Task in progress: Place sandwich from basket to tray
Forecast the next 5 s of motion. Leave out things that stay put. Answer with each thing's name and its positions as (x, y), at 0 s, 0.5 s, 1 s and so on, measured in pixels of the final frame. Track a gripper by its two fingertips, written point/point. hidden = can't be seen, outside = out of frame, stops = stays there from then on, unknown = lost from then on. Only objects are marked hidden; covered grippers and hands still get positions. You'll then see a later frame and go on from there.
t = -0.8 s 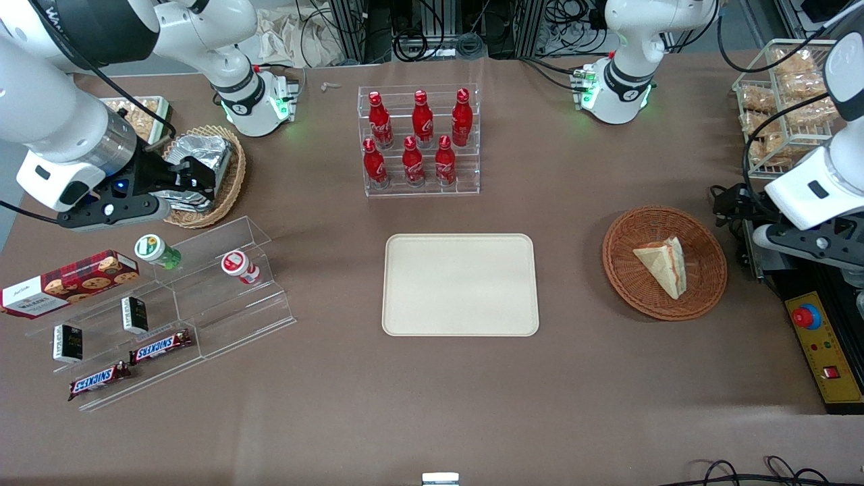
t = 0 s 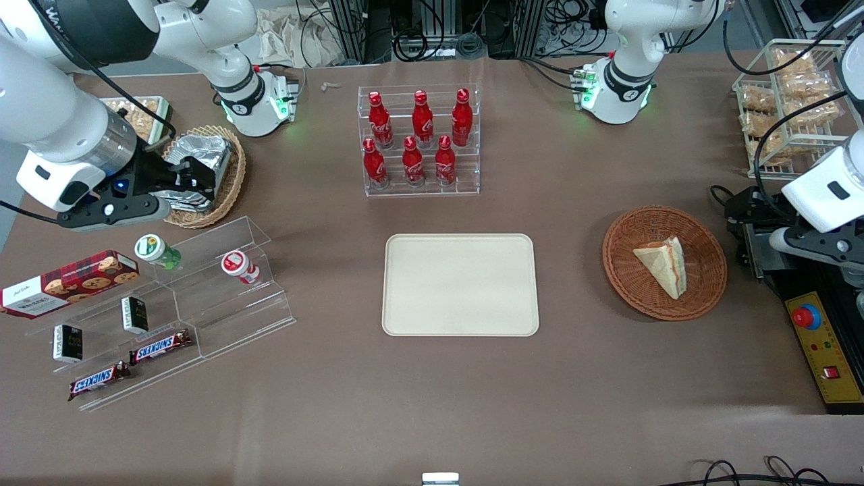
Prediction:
triangular sandwich: (664, 265) (664, 265) (664, 265) (664, 265) (664, 265) (664, 265) (665, 266) (676, 261) (701, 248) (647, 247) (581, 248)
gripper: (728, 227)/(786, 241) (726, 231)/(783, 243) (709, 238)/(762, 241) (686, 245)/(732, 237) (669, 253)/(705, 238) (648, 260)/(679, 246) (645, 264)/(672, 251) (657, 264)/(669, 258) (689, 244)/(698, 240) (678, 212)/(689, 209) (572, 223)/(582, 223)

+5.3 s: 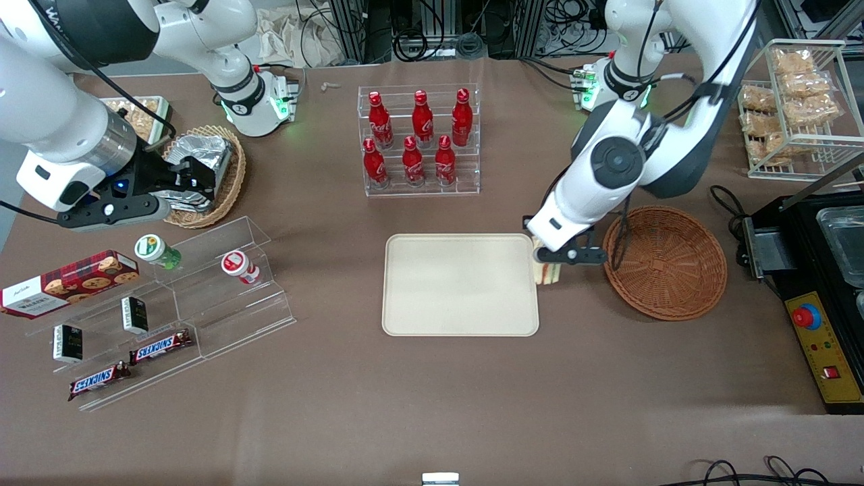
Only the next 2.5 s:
triangular sandwich: (547, 261) (529, 290) (512, 292) stops
gripper: (541, 237)/(550, 237) (523, 272)/(531, 272) (505, 278)/(513, 277) (501, 280)/(521, 279) (503, 299)/(542, 293) (558, 292)/(600, 281)

